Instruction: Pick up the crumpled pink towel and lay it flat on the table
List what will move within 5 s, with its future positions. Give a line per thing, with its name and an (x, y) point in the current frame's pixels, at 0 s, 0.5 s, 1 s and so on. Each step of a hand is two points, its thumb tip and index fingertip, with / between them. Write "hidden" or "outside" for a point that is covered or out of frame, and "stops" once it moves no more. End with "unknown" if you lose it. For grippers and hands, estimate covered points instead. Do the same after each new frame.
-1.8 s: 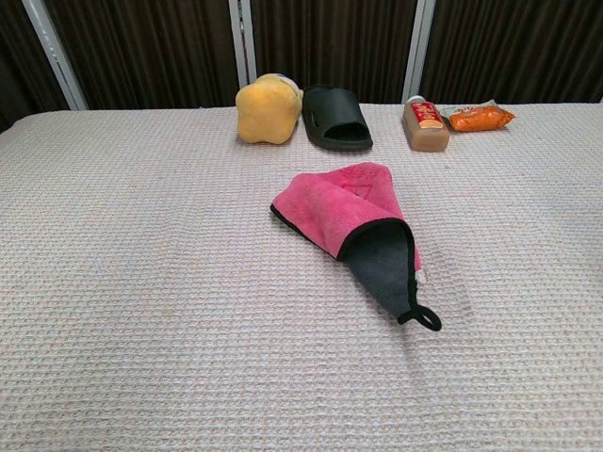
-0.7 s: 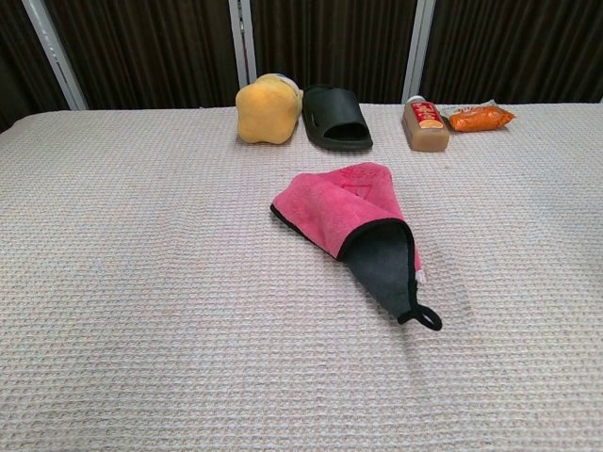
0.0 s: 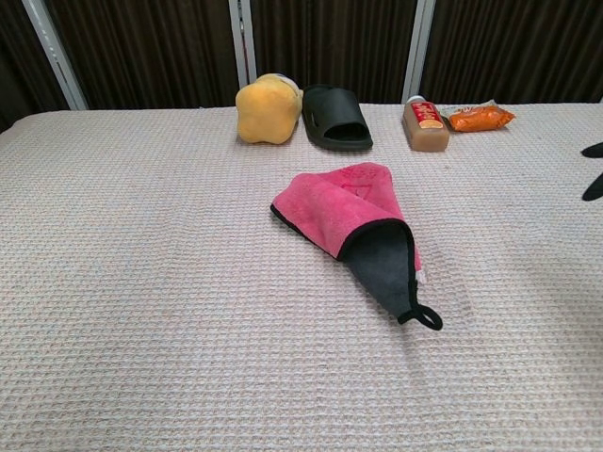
pink and gray towel: (356, 226) (356, 226) (356, 226) (356, 226) (355, 225) (354, 225) (353, 225) (352, 220) (354, 192) (367, 114) (354, 100)
right robot hand: (601, 281)/(582, 199) (517, 315)/(481, 240) (453, 317)/(430, 253) (417, 317)/(404, 269) (404, 311)/(396, 269) (396, 303)/(392, 275) (399, 297)/(395, 288) (405, 271)/(399, 265) (406, 217)/(399, 210) outside outside

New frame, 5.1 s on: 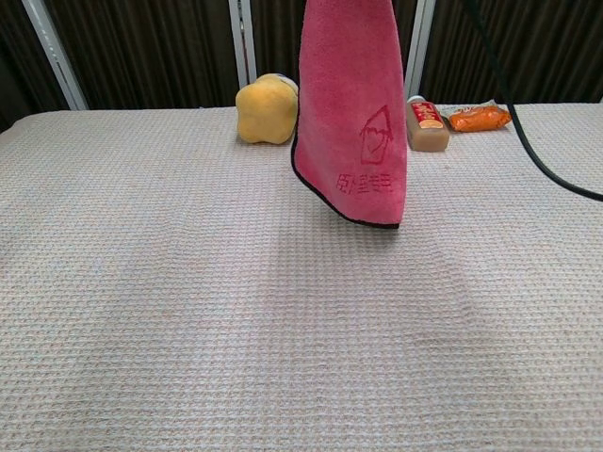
pink and gray towel: (351, 99) (343, 97) (346, 95) (351, 95) (351, 96) (351, 94) (353, 94) (355, 95) (358, 97) (361, 89) (350, 64)
left robot hand: outside (49, 201)/(47, 72) (151, 139)/(146, 27) (230, 114)/(226, 21) (269, 134)/(270, 81) (295, 138)/(295, 101) (300, 138)/(300, 112) (299, 142)/(300, 123) (304, 137)/(302, 125) (289, 112)/(288, 101) (251, 27)/(254, 19)

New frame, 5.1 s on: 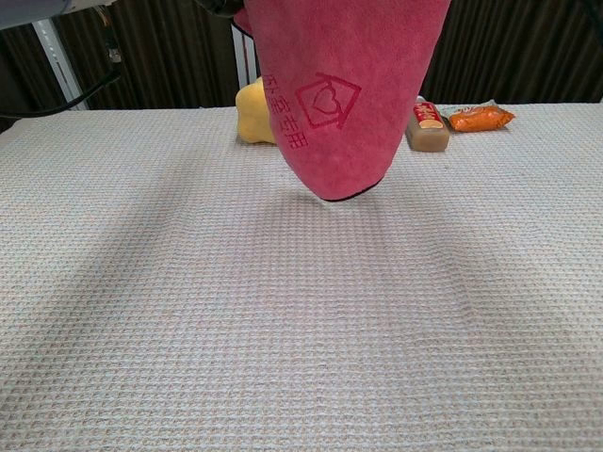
pink and gray towel: (347, 58) (353, 64) (369, 60) (385, 69) (390, 129) (394, 171) (394, 203) (392, 222) (386, 234) (381, 247) (377, 285)
left robot hand: (242, 8)/(247, 0) (246, 6)/(250, 0) outside outside (308, 45)/(307, 32) (302, 107)/(304, 94) (295, 156)/(297, 143) (277, 194)/(278, 182) (257, 218)/(260, 204) (251, 256)/(252, 238) (220, 318)/(270, 206)
right robot hand: outside outside outside outside (498, 23)/(494, 15) (491, 93)/(488, 83) (497, 143)/(493, 135) (504, 197)/(497, 190) (506, 234)/(497, 225) (510, 268)/(500, 258) (562, 340)/(482, 226)

